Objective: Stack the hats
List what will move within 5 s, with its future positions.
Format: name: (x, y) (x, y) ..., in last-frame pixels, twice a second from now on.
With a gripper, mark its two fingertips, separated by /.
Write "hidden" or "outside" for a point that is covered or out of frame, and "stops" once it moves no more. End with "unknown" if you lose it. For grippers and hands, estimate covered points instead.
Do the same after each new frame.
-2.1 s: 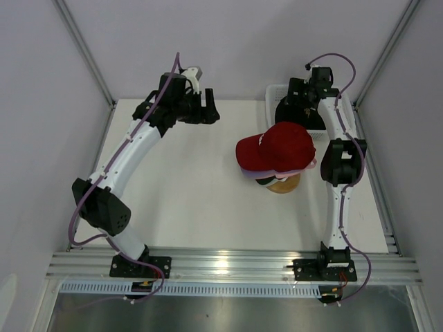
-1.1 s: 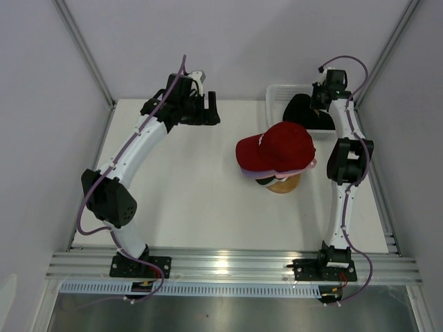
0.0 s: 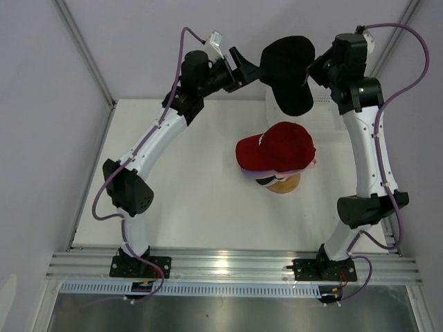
black baseball cap with gold logo: (289, 73) (290, 89) (283, 81) (277, 76) (267, 104) (261, 109) (259, 125) (281, 134) (287, 142) (284, 148) (284, 149)
robot's left gripper: (252, 79)/(266, 72) (269, 102)/(280, 96) (282, 87)/(282, 87) (272, 72)/(272, 72) (266, 91)/(266, 91) (257, 107)/(257, 107) (253, 123)/(253, 123) (287, 125)/(287, 125) (265, 128)/(267, 123) (239, 123)/(252, 115) (235, 181)/(250, 172)
robot's right gripper: (310, 65)/(310, 65) (308, 83)/(308, 83) (303, 81)/(303, 81) (302, 70)/(302, 70) (307, 96)/(336, 100) (297, 81)/(325, 69) (289, 88)/(309, 76) (313, 85)/(339, 86) (299, 103)/(322, 107) (285, 108)/(308, 111) (295, 119)/(312, 124)

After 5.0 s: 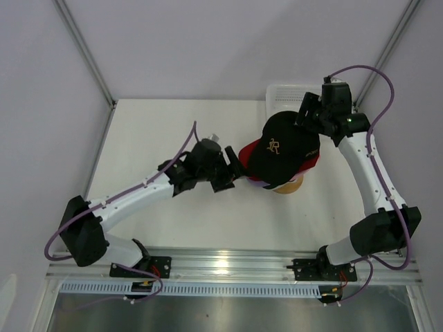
black baseball cap with gold logo: (284, 149) (284, 149) (286, 148) (287, 141) (285, 132) (284, 143) (286, 143) (281, 145) (279, 145) (278, 146) (276, 149)
robot's left gripper: (235, 184)/(251, 175) (254, 175)/(265, 163) (259, 181)/(270, 169) (268, 162)/(268, 162) (256, 145)/(256, 145) (253, 159)/(253, 159) (251, 152)/(251, 152) (242, 149)/(242, 149) (242, 148)/(242, 148) (242, 148)/(242, 148) (238, 157)/(238, 157)
robot's right gripper: (295, 121)/(311, 126) (299, 127)/(314, 133) (302, 128)/(317, 134) (314, 131)/(314, 131) (321, 128)/(321, 128) (320, 122)/(345, 133) (326, 120)/(341, 128) (318, 135)/(328, 142) (312, 137)/(321, 142) (318, 143)/(318, 143) (312, 148)/(312, 148)

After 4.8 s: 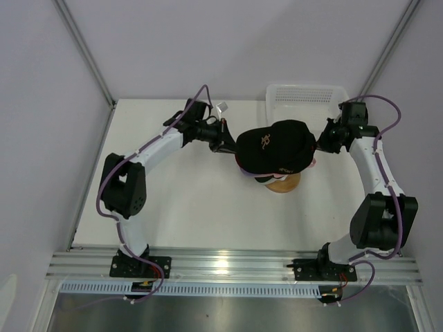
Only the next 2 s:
robot's left gripper: (239, 153)/(239, 153) (238, 159)/(238, 159) (217, 151)/(229, 149) (186, 119)/(208, 120) (162, 136)/(187, 138)
robot's right gripper: (316, 148)/(316, 148) (309, 149)/(309, 149) (312, 134)/(333, 143) (335, 100)/(359, 112) (328, 111)/(349, 123)

